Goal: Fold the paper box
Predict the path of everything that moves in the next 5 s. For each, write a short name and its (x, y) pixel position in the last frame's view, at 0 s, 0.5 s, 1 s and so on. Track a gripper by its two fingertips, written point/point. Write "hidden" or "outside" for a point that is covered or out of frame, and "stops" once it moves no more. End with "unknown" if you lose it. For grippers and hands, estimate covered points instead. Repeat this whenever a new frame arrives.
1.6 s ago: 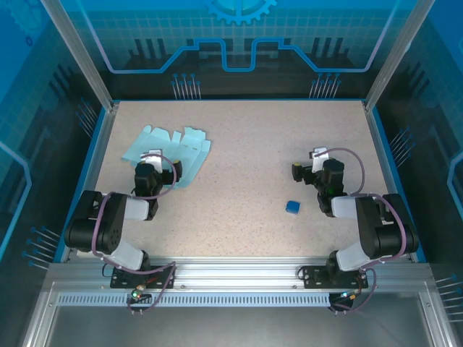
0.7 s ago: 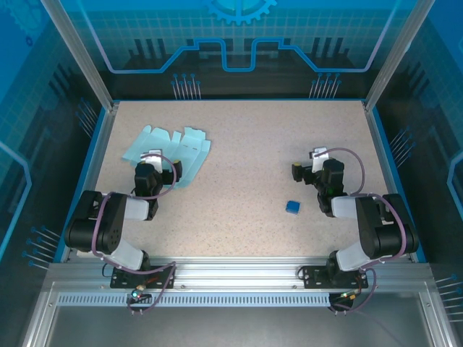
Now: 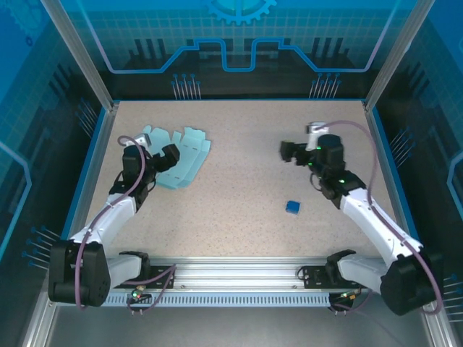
light blue paper box: (168, 155) (168, 155) (168, 155) (166, 154) (172, 153) (231, 134) (234, 160) (231, 164) (231, 168) (232, 170) (232, 173)
robot's left gripper: (152, 157)/(173, 148) (154, 176)/(175, 165) (156, 174)/(176, 164) (155, 171)/(175, 161) (156, 163)/(175, 152) (183, 119)/(204, 128) (209, 113)/(219, 136) (219, 131)/(221, 140) (220, 142)/(220, 143) (221, 145)/(221, 145) (222, 146)/(222, 147)
robot's right gripper: (286, 142)/(312, 141) (208, 170)/(225, 168) (193, 168)/(204, 170) (191, 167)/(197, 168) (204, 157)/(204, 157) (258, 131)/(258, 131) (263, 150)/(263, 150) (262, 152)/(262, 151) (261, 151)/(265, 140) (262, 150)/(267, 133) (257, 145)/(259, 139)

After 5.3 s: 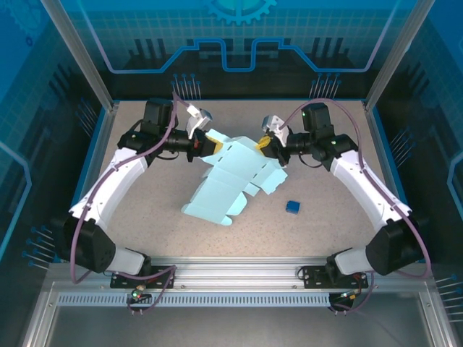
light blue paper box: (233, 174) (239, 180) (246, 182) (252, 180) (254, 182) (252, 183) (253, 184) (253, 185) (252, 187) (248, 188) (246, 188)
robot's left gripper: (222, 145)/(222, 145) (231, 144)/(231, 144) (238, 146)/(239, 146) (225, 138)/(232, 138) (217, 146)/(227, 151) (210, 156)/(223, 159) (238, 187)/(247, 191) (249, 192)/(255, 195) (251, 191)/(257, 193) (250, 191)/(256, 193) (239, 186)/(247, 188)
robot's right gripper: (257, 147)/(257, 147) (263, 152)/(263, 152) (268, 158)/(268, 158) (277, 158)/(277, 158) (279, 162)/(279, 162) (277, 161)/(277, 161) (277, 162)/(277, 162) (276, 164)/(277, 164) (269, 166)/(269, 166) (264, 168)/(264, 167) (263, 162)/(263, 162)

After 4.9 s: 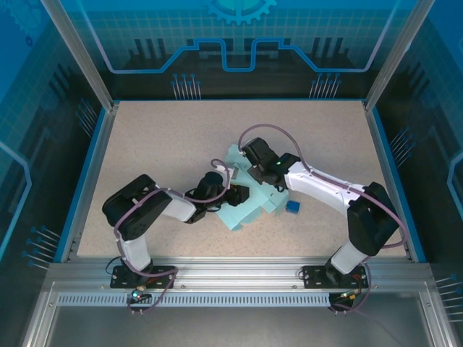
robot's left gripper: (241, 187)/(249, 189) (215, 178)/(224, 177) (201, 179)/(212, 178) (209, 170)/(220, 171) (221, 162)/(231, 168) (224, 166)/(235, 173) (225, 169)/(236, 176) (234, 176)/(242, 181) (243, 186)/(250, 192) (237, 177)/(246, 184) (229, 152)/(239, 158)

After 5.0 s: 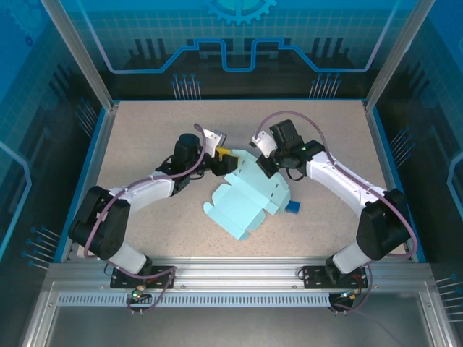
robot's left gripper: (229, 153)/(239, 159) (233, 147)/(242, 153) (236, 154)/(242, 157) (236, 156)/(242, 160) (216, 147)/(225, 153) (178, 149)/(189, 147) (192, 158)/(201, 156) (207, 160)/(214, 159) (218, 164)/(225, 163) (221, 166)/(228, 167) (225, 168)/(231, 170)
robot's right gripper: (260, 162)/(260, 162) (259, 162)/(259, 162) (257, 160)/(257, 160) (252, 158)/(252, 158) (253, 157)/(253, 157) (248, 157)/(248, 156) (248, 155)/(248, 155) (248, 156)/(248, 156) (251, 155)/(251, 154) (253, 156)/(253, 156) (254, 158)/(254, 157)

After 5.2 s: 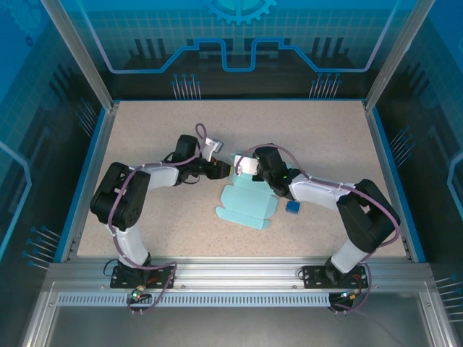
robot's left gripper: (227, 166)/(233, 169) (229, 166)/(233, 169) (223, 165)/(230, 168) (211, 159)/(217, 159) (226, 165)/(231, 167) (231, 167)/(236, 170) (232, 168)/(237, 171) stops

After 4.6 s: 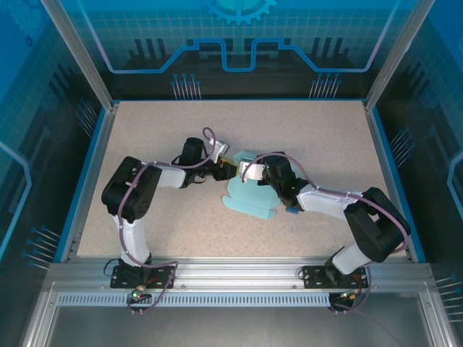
light blue paper box: (259, 183) (260, 183) (260, 184) (260, 184) (255, 185) (250, 184) (245, 184) (243, 184) (242, 183) stops
robot's left gripper: (233, 165)/(239, 170) (237, 167)/(241, 171) (237, 165)/(241, 169) (237, 165)/(243, 170) (237, 165)/(243, 168) (240, 164)/(241, 165) (232, 164)/(233, 165) (228, 166)/(230, 166) (227, 162)/(229, 162) (222, 164)/(230, 167) (221, 161)/(231, 165)

